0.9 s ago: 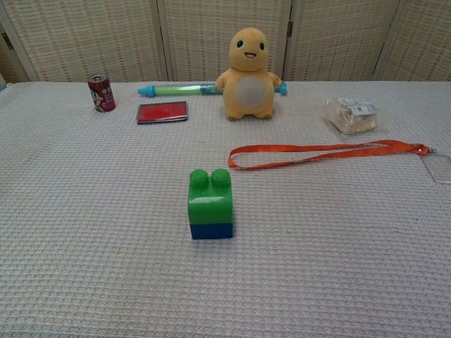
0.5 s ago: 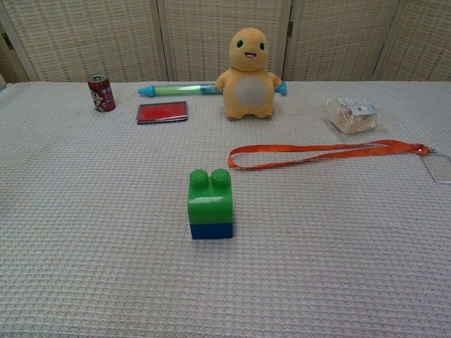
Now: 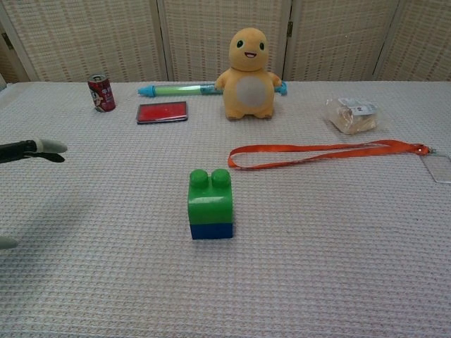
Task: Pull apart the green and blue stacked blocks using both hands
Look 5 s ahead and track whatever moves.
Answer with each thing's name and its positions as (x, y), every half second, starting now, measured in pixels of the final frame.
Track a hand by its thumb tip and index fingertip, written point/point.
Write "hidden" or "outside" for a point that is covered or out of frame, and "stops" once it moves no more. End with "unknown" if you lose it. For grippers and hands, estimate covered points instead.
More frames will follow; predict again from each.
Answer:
green toy block: (210, 198) (210, 198) (210, 198) (210, 198) (211, 195) (203, 187) (186, 173) (169, 145) (183, 122) (190, 113) (189, 104)
blue toy block: (211, 216) (211, 216) (211, 216) (211, 216) (212, 214) (205, 207) (192, 195) (180, 172) (195, 151) (202, 143) (202, 134)
left robot hand: (17, 244)/(67, 149) (115, 233)/(135, 144) (167, 223)/(172, 140) (194, 224)/(195, 142) (203, 219)/(203, 148) (198, 211)/(196, 155) (182, 198)/(178, 151) (166, 173)/(159, 125) (180, 152)/(170, 97) (186, 142)/(175, 89) (185, 132)/(175, 82)
right robot hand: outside outside outside outside outside outside outside outside (372, 154)/(331, 99) (288, 155)/(259, 106) (245, 153)/(224, 108)

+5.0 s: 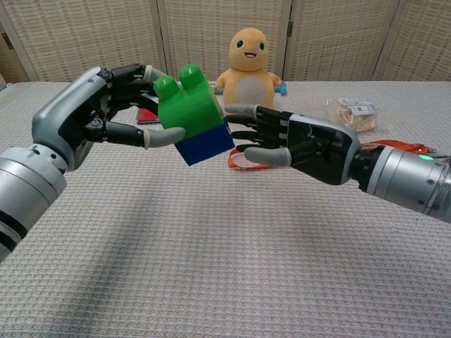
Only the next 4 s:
green toy block: (189, 104) (188, 108) (189, 110) (187, 98) (166, 129) (156, 182) (160, 199) (156, 213) (156, 213)
blue toy block: (202, 134) (201, 138) (202, 140) (214, 149) (247, 152) (306, 165) (332, 176) (303, 187) (305, 187)
left robot hand: (185, 132)/(175, 82) (185, 137)/(175, 85) (186, 139)/(176, 88) (184, 127)/(173, 75) (160, 157)/(157, 105) (147, 207)/(152, 158) (149, 221)/(157, 175) (126, 193)/(142, 127) (0, 173)/(4, 106)
right robot hand: (245, 153)/(224, 108) (220, 154)/(213, 113) (217, 152)/(215, 118) (229, 165)/(224, 128) (264, 169)/(249, 127) (323, 180)/(298, 139) (354, 191)/(320, 147) (401, 161)/(354, 93) outside

